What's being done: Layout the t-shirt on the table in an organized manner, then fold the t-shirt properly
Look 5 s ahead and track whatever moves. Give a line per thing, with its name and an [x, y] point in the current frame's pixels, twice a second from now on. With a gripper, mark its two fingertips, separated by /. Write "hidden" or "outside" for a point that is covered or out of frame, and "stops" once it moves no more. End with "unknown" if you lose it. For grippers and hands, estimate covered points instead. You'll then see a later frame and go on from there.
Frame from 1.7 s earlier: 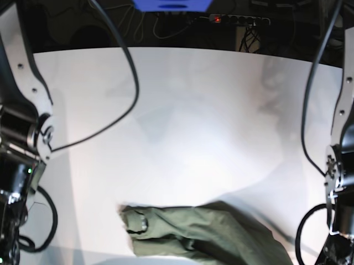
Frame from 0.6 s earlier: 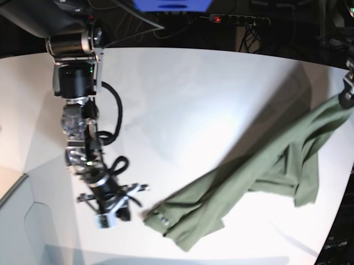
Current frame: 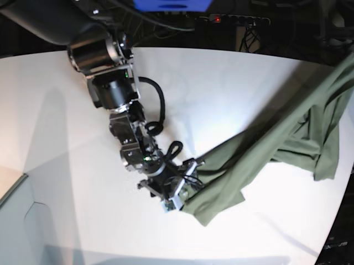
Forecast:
green t-shirt: [279, 144] [277, 142] [274, 140] [272, 139] [271, 140] [271, 140] [268, 141] [255, 147] [221, 144] [213, 142] [213, 141]
robot's left gripper: outside outside outside outside outside outside outside outside outside [337, 125]/[337, 125] [338, 125]/[337, 126]
robot's right gripper: [197, 188]/[179, 194] [198, 180]/[180, 185] [209, 156]/[193, 164] [205, 159]/[204, 159] [161, 151]/[160, 151] [171, 168]/[158, 172] [185, 172]/[165, 177] [167, 171]/[165, 171] [106, 148]/[104, 148] [99, 130]/[78, 132] [131, 152]/[109, 158]

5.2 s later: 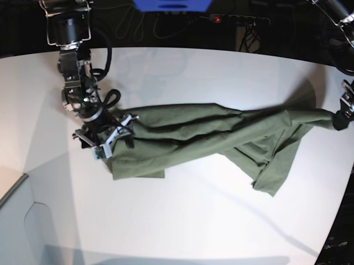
green t-shirt: [213, 141] [213, 141] [213, 141] [207, 144] [198, 147] [196, 147] [196, 147] [195, 145] [196, 145] [187, 171] [171, 242]
robot's left gripper: [338, 126]/[338, 127] [338, 126]/[338, 127] [338, 126]/[338, 127] [338, 126]/[338, 127] [339, 141]/[339, 142] [339, 140]/[339, 141] [340, 141]/[339, 142] [340, 144]/[340, 144] [320, 141]/[320, 141] [301, 225]/[300, 226] outside
robot's right gripper: [131, 147]/[110, 152] [149, 141]/[128, 148] [146, 138]/[131, 144] [126, 161]/[125, 161] [107, 165]/[106, 165] [115, 134]/[102, 137] [119, 146]/[101, 150] [111, 147]/[110, 148] [101, 147]/[99, 147] [91, 215]/[90, 215] outside

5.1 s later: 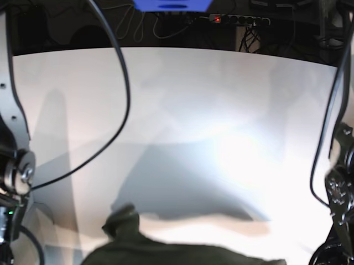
green t-shirt: [169, 257] [174, 237] [172, 208] [186, 172] [191, 157] [193, 153] [198, 165] [198, 168] stops
robot's left gripper: outside outside [294, 185]/[293, 185] [327, 139]/[327, 140] [336, 114]/[335, 114] [337, 114]/[336, 114] [342, 141]/[342, 142] [332, 159]/[331, 159] [331, 158]/[331, 159] [322, 162]/[319, 167] [335, 147]/[330, 154]
robot's right gripper: outside outside [59, 193]/[58, 193] [82, 125]/[81, 125] [98, 94]/[96, 94] [106, 95]/[105, 95] [120, 137]/[119, 137] [104, 146]/[103, 146] [105, 148]/[104, 148] [113, 153]/[99, 158] [98, 143]/[82, 147]

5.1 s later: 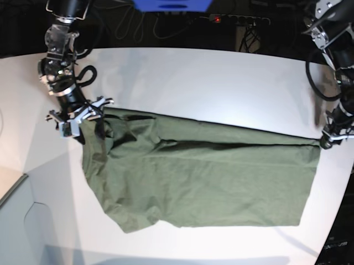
green t-shirt: [196, 171] [196, 171] [196, 171] [197, 169] [198, 167] [200, 165] [204, 163] stops
robot's left gripper: [330, 141]/[326, 148] [327, 137]/[321, 144] [319, 140]/[314, 147] [311, 142]/[305, 148] [305, 141]/[305, 141] [313, 121]/[313, 121] [315, 120]/[313, 123] [315, 122]/[312, 125] [317, 119]/[312, 125] [338, 117]/[328, 130] [330, 114]/[320, 127]
robot's right gripper: [102, 139]/[85, 142] [104, 126]/[88, 129] [101, 121]/[84, 125] [92, 117]/[75, 120] [92, 113]/[75, 116] [91, 113]/[74, 116] [93, 125]/[77, 127] [86, 133]/[71, 135] [75, 137]/[60, 136] [77, 134]/[62, 133] [80, 126]/[65, 126]

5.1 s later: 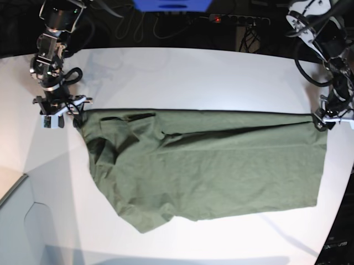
robot's left gripper: [328, 115]/[320, 127] [326, 115]/[321, 122] [329, 115]/[323, 124] [319, 126]/[315, 135] [312, 131]/[305, 143] [330, 116]/[323, 129] [330, 115]/[324, 128] [325, 117]/[321, 125] [322, 120]/[321, 120] stops
robot's right gripper: [79, 127]/[64, 126] [79, 127]/[65, 126] [79, 128]/[64, 127] [74, 129]/[60, 128] [74, 129]/[59, 128] [75, 128]/[60, 127] [75, 124]/[60, 123] [75, 121]/[60, 121] [73, 122]/[58, 121] [75, 124]/[57, 123] [89, 131]/[70, 133]

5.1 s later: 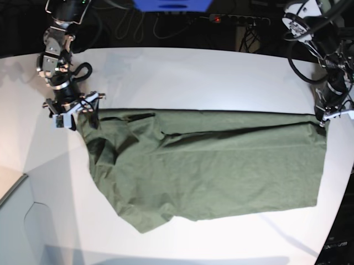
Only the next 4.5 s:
green t-shirt: [204, 163] [204, 163] [203, 163] [200, 167] [199, 170] [198, 156] [197, 140] [195, 132] [193, 125] [194, 119]
robot's left gripper: [322, 120]/[322, 120] [322, 120]/[322, 120] [324, 120]/[324, 120] [333, 131]/[333, 131] [338, 161]/[338, 161] [337, 113]/[337, 113] [330, 101]/[329, 101] [326, 95]/[325, 95] [322, 90]/[322, 90] [328, 89]/[328, 89]
robot's right gripper: [96, 128]/[77, 129] [93, 125]/[75, 126] [90, 120]/[80, 121] [77, 138]/[75, 138] [68, 163]/[66, 163] [67, 143]/[65, 143] [68, 99]/[66, 99] [74, 75]/[72, 75] [69, 68]/[67, 68] [73, 63]/[71, 63]

